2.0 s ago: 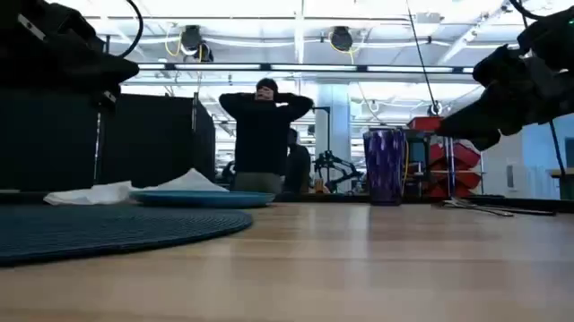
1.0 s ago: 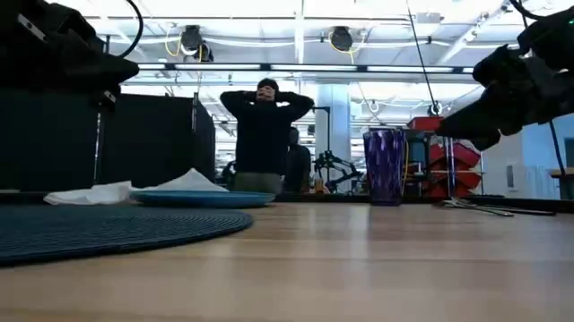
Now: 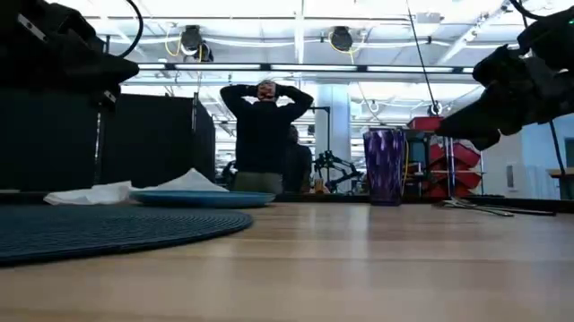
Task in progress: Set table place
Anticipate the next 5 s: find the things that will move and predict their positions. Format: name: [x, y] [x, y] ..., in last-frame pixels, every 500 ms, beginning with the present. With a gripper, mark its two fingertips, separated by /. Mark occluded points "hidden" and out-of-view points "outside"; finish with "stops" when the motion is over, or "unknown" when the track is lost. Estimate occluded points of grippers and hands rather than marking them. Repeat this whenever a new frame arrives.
dark round woven placemat: [103, 233] [103, 233] [103, 233] [103, 233] [103, 233] [103, 233] [111, 236] [152, 253] [199, 263] [215, 266] [208, 265]
left gripper: [138, 67]/[136, 72] [145, 50]/[143, 55] outside outside outside [142, 122]/[136, 125] [97, 187]/[90, 190] [131, 206]/[124, 209] [189, 206]/[183, 209] [210, 210]/[204, 213] [197, 205]/[190, 208]
right gripper: [439, 123]/[435, 132] [432, 89]/[427, 98] [440, 16]/[435, 30] [379, 23]/[377, 34] [316, 38]/[318, 48] [263, 84]/[265, 93] [258, 114]/[263, 122] [258, 123]/[263, 131] [275, 144]/[281, 151] [295, 162]/[303, 169] [299, 163]/[307, 169]

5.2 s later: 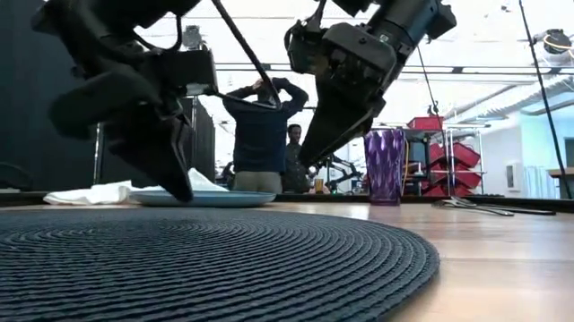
dark round woven placemat: [205, 265] [205, 265] [226, 266] [255, 267] [270, 267] [278, 267] stops
left gripper: [192, 199]/[185, 201] [131, 211]/[122, 214] [171, 215]/[162, 218] [212, 216]/[205, 219] [259, 206]/[252, 210] [291, 186]/[284, 190] [246, 143]/[239, 146] [200, 100]/[193, 102] [169, 124]/[162, 126] [153, 160]/[145, 164] [139, 175]/[129, 180]
right gripper: [298, 160]/[305, 166] [297, 159]/[304, 165] [296, 160]/[304, 167] [297, 161]/[305, 168] [316, 171]/[324, 176] [342, 174]/[349, 178] [342, 117]/[346, 127] [342, 60]/[344, 75] [346, 40]/[345, 59] [363, 8]/[357, 33] [372, 0]/[360, 28]

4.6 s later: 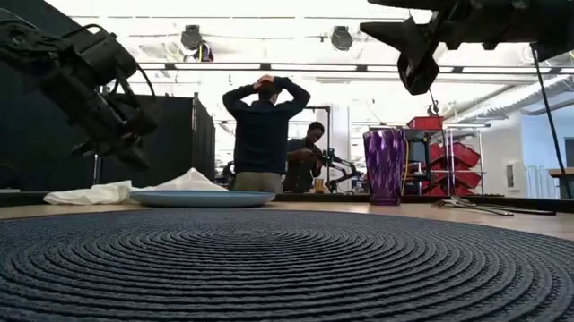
blue plate: [203, 199] [203, 199] [200, 195] [203, 196] [206, 199] [209, 199] [232, 164] [202, 150] [164, 81] [197, 165] [224, 211]
left gripper: [150, 165]/[142, 170] [136, 177]/[126, 182] [130, 189]/[117, 194] [137, 193]/[123, 198] [144, 193]/[132, 201] [152, 194]/[143, 203] [181, 162]/[174, 169] [164, 139]/[158, 147] [150, 85]/[145, 96] [171, 136]/[165, 148] [186, 155]/[179, 166]
right gripper: [367, 0]/[360, 27] [374, 0]/[360, 28] [378, 0]/[362, 29] [379, 0]/[362, 29] [379, 0]/[362, 29] [379, 0]/[362, 29] [382, 0]/[364, 27] [384, 0]/[366, 29] [393, 0]/[377, 8] [402, 0]/[387, 13] [407, 0]/[392, 14]

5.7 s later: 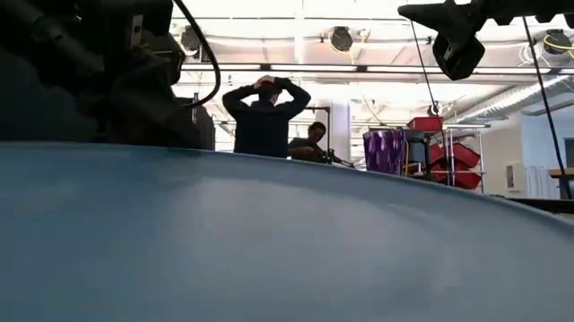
blue plate: [256, 245] [283, 261] stops
white napkin: hidden [154, 193] [154, 193] [154, 193] [154, 193] [154, 193] [164, 192] [180, 190] [196, 189] stops
left gripper: [205, 157]/[197, 168] [205, 145]/[196, 165] [221, 92]/[213, 104] [224, 79]/[217, 86] [211, 128]/[201, 133] [198, 176]/[186, 180] [204, 190]/[192, 193] [223, 179]/[214, 183] [241, 169]/[236, 174] [239, 137]/[229, 143] [234, 143]/[223, 149]
right gripper: [413, 0]/[398, 10] [413, 0]/[398, 10] [394, 21]/[386, 40] [363, 44]/[362, 68] [317, 71]/[317, 92] [270, 97]/[273, 116] [258, 118]/[262, 134] [268, 137]/[273, 149] [279, 155]/[283, 164] stops

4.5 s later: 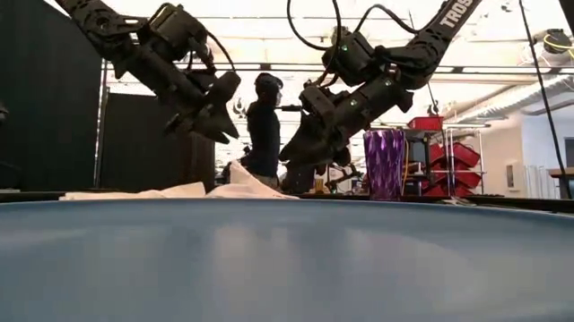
white napkin: [196, 189] [196, 189] [196, 189] [198, 188] [200, 187] [206, 185] [207, 187] [213, 180] [237, 155] [260, 131] [275, 116]
left gripper: [239, 137]/[229, 143] [234, 143]/[223, 149] [236, 158]/[224, 164] [242, 158]/[234, 162] [249, 158]/[243, 161] [256, 153]/[251, 156] [258, 148]/[252, 152] [261, 134]/[255, 138] [269, 96]/[262, 101] [276, 59]/[270, 64] [277, 41]/[270, 45]
right gripper: [279, 157]/[285, 165] [279, 158]/[286, 167] [280, 158]/[286, 167] [279, 157]/[285, 166] [278, 155]/[284, 165] [271, 145]/[276, 159] [245, 163]/[261, 173] [237, 158]/[256, 164] [254, 115]/[268, 120] [271, 72]/[279, 76] [279, 45]/[283, 48]

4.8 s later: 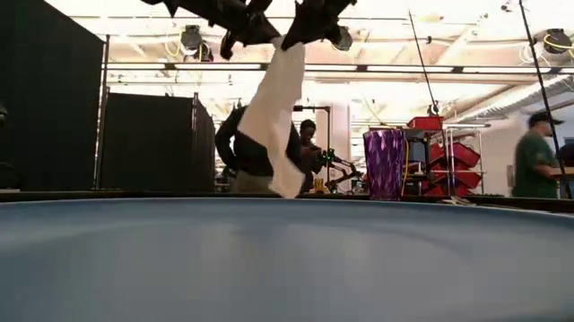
white napkin: [274, 116] [276, 116] [278, 115] [277, 114] [268, 112] [257, 110] [246, 107] [235, 104] [286, 128] [270, 150] [266, 151]
left gripper: [281, 37]/[274, 41] [270, 47]/[264, 51] [260, 56]/[254, 62] [252, 60]/[246, 66] [254, 41]/[248, 47] [253, 26]/[247, 32] [246, 18]/[240, 25] [239, 11]/[233, 19] [257, 61]/[250, 67] [234, 106]/[226, 111] [232, 106]/[223, 112]
right gripper: [281, 46]/[285, 49] [276, 44]/[281, 47] [272, 41]/[276, 44] [270, 38]/[275, 41] [280, 31]/[284, 34] [282, 22]/[287, 25] [275, 11]/[280, 12] [268, 0]/[274, 0] [286, 52]/[291, 55] [284, 89]/[289, 92] [282, 90]/[286, 93]

